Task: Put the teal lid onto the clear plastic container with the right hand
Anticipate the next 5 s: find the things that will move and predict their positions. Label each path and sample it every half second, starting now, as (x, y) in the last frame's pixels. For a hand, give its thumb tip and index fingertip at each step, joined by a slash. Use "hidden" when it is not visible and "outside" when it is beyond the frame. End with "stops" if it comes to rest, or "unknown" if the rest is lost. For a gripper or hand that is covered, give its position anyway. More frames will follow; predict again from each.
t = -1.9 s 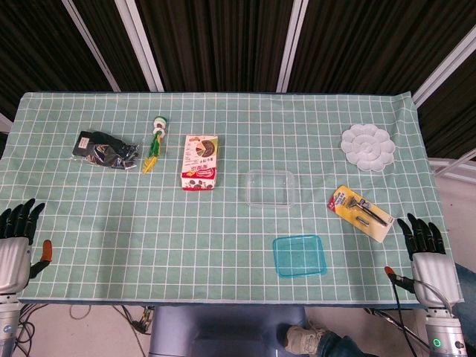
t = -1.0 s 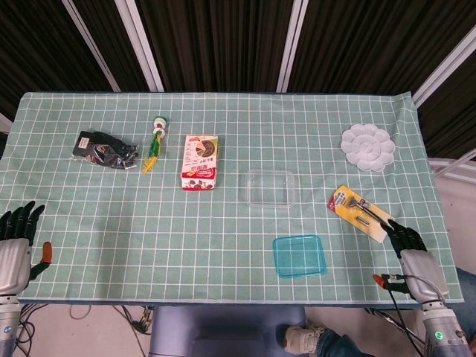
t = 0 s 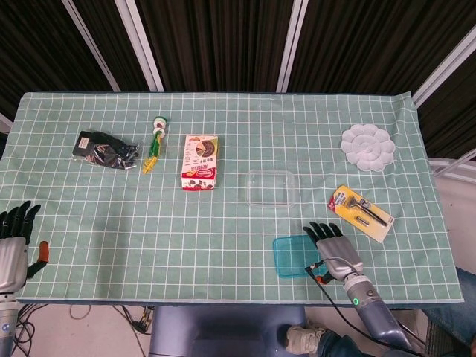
right robot hand: (317, 277)/(303, 228) (306, 279)/(293, 231) (306, 279)/(293, 231) (304, 280)/(290, 232) (303, 279)/(289, 232) (303, 279)/(289, 231) stops

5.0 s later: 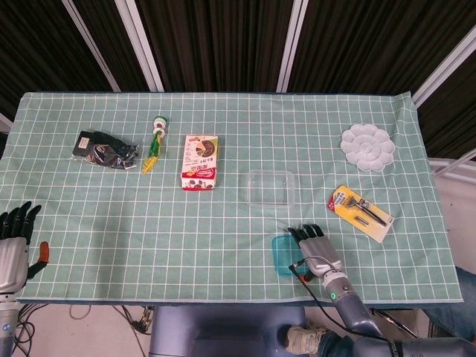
teal lid: (298, 254) (295, 253) (296, 251) (302, 240) (304, 223) (292, 203) (279, 190) (276, 186) stops
right robot hand: (300, 276)/(289, 228) (298, 276)/(286, 228) (298, 274)/(287, 226) (304, 265)/(294, 213) (305, 247)/(296, 193) (293, 225)/(285, 173) (281, 211)/(273, 161) (277, 206)/(270, 158) (276, 206)/(271, 159) (274, 207)/(270, 161) (272, 208)/(268, 161)

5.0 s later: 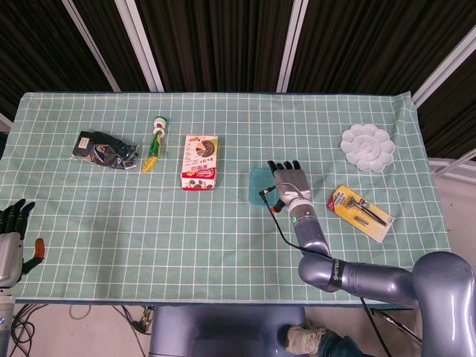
right robot hand: (272, 208)/(269, 161) (271, 208)/(268, 161) (267, 208)/(264, 161) (268, 208)/(264, 162) (271, 209)/(266, 163) (273, 204)/(268, 162) (274, 182)/(272, 159) (277, 175)/(278, 169) (280, 174)/(280, 170) (286, 173)/(286, 168) (286, 177)/(286, 173)

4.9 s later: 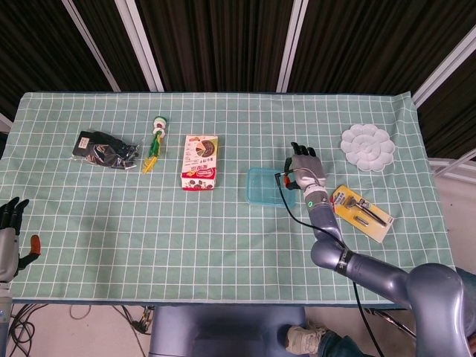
right robot hand: (286, 177)/(286, 173) (286, 176)/(286, 173) (283, 179)/(283, 176) (278, 178)/(278, 174) (266, 188)/(265, 185) (257, 201)/(256, 196) (253, 204)/(252, 200) (253, 204)/(252, 200) (263, 183)/(262, 178) (261, 177)/(261, 173) (256, 177)/(256, 173)

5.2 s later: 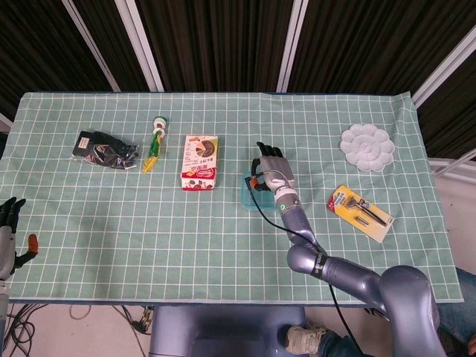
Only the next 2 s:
right robot hand: (254, 178)/(253, 175) (252, 178)/(251, 175) (251, 179)/(251, 176) (254, 178)/(252, 172) (280, 187)/(279, 152)

